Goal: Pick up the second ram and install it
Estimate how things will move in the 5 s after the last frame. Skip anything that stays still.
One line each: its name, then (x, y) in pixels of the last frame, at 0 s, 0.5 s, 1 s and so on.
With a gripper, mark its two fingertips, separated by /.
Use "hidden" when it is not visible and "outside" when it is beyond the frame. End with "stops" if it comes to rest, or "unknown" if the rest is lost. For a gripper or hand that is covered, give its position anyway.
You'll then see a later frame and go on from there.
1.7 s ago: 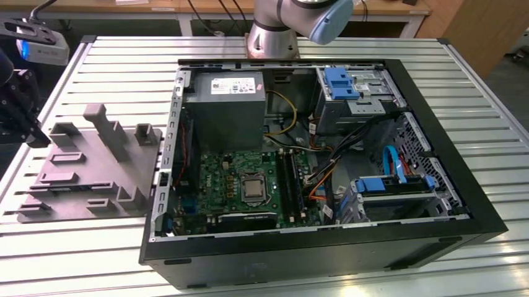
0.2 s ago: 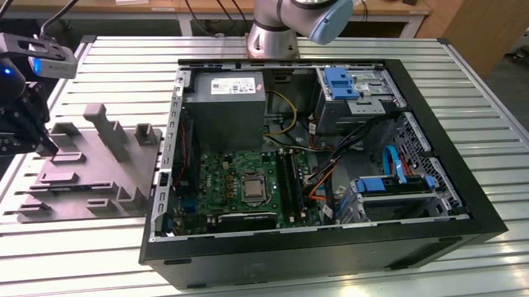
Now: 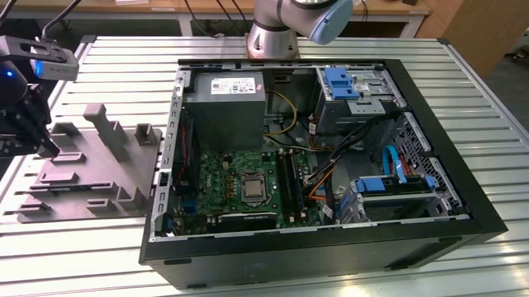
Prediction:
gripper: (56, 166)/(56, 166) (59, 169)/(59, 169) (62, 171)/(62, 172) (65, 174)/(65, 174) (68, 177)/(68, 177) (71, 179)/(70, 179) (70, 181)/(70, 181) (67, 183)/(67, 183) (66, 185)/(66, 185) (66, 189)/(66, 189) (68, 191)/(68, 191)

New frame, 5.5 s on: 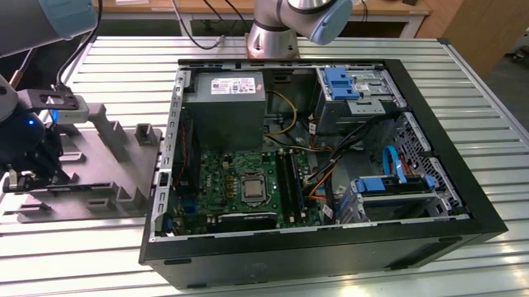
gripper: (68, 192)/(68, 192) (68, 192)/(68, 192) (69, 189)/(67, 196) (71, 188)/(68, 198) (73, 189)/(70, 200) stops

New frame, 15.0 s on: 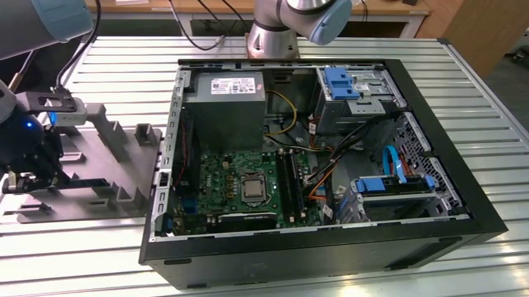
RAM stick: (64, 184) (62, 182) (58, 179) (55, 175) (49, 171) (45, 166) (39, 160) (33, 154) (27, 148) (20, 142) (13, 135)
gripper: (69, 192)/(69, 193) (66, 190)/(66, 191) (63, 187)/(63, 188) (59, 184)/(59, 185) (54, 180)/(54, 181) (48, 175)/(48, 176) (42, 170)/(41, 171) (36, 164)/(35, 165) (29, 159)/(28, 160) (21, 153)/(21, 154) (14, 147)/(14, 148)

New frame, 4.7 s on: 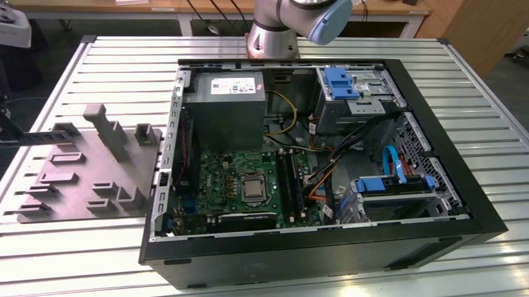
RAM stick: (17, 139) (11, 133) (5, 128) (2, 123) (0, 119) (0, 118) (1, 117) (3, 116) (4, 115) (7, 114) (15, 114)
gripper: (19, 150)/(18, 151) (12, 145)/(11, 146) (6, 140)/(5, 141) outside outside outside (1, 130)/outside (6, 130)/(6, 131) (3, 126)/(2, 127) (3, 126)/(2, 127) (12, 126)/(12, 127)

